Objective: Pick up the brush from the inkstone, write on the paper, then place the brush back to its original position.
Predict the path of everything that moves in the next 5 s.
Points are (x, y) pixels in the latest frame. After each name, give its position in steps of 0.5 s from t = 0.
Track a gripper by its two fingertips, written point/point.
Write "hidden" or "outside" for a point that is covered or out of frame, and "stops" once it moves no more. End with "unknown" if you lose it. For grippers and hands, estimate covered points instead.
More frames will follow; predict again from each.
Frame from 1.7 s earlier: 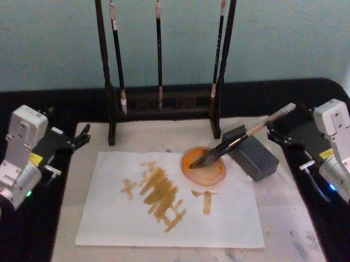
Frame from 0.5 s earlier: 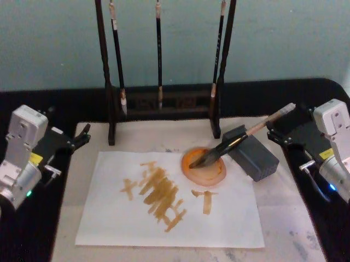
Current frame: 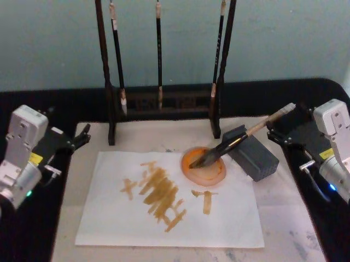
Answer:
right gripper: (269, 123)/(302, 106) (269, 123)/(302, 106) (269, 123)/(303, 111) (271, 124)/(303, 120) (269, 121)/(296, 127) (263, 113)/(277, 130) (261, 110)/(269, 126) (257, 112)/(265, 128) (255, 114)/(262, 129) stops

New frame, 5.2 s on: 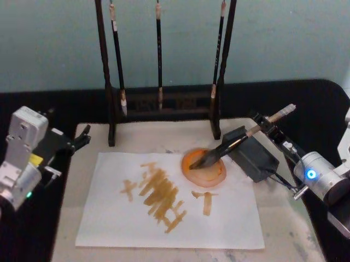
large calligraphy brush with wooden handle: (241, 137) (241, 136) (241, 136) (242, 127) (243, 116) (242, 110) (235, 125) (227, 139) (223, 147) (221, 149) (220, 152)
right gripper: (253, 114)/(260, 127) (257, 119)/(260, 125) (254, 118)/(259, 125) (256, 111)/(261, 117) (257, 98)/(262, 106) (251, 97)/(258, 96) (239, 109)/(248, 106) (228, 123)/(238, 119) (223, 130)/(233, 126) (220, 133)/(230, 128) (219, 136)/(229, 131)

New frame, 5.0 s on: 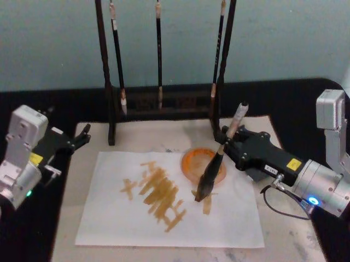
large calligraphy brush with wooden handle: (220, 152) (218, 158) (215, 165) (226, 147) (237, 129) (248, 111) (248, 120) (247, 126) (246, 131) (244, 136) (244, 138)
right gripper: (219, 136)/(229, 131) (217, 142)/(226, 136) (213, 150)/(223, 144) (230, 131)/(239, 129) (247, 112)/(255, 114) (264, 92)/(271, 99) (264, 102)/(269, 110) (263, 108)/(267, 116) (261, 113)/(265, 121) (259, 118)/(263, 127) (259, 121)/(263, 129)

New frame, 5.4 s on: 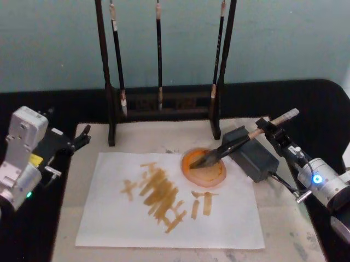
right gripper: (259, 122)/(263, 130) (258, 119)/(264, 131) (258, 116)/(264, 132) (259, 114)/(267, 134) (269, 116)/(276, 136) (260, 117)/(276, 130) (249, 118)/(274, 122) (243, 124)/(272, 122) (236, 131)/(269, 121) stops

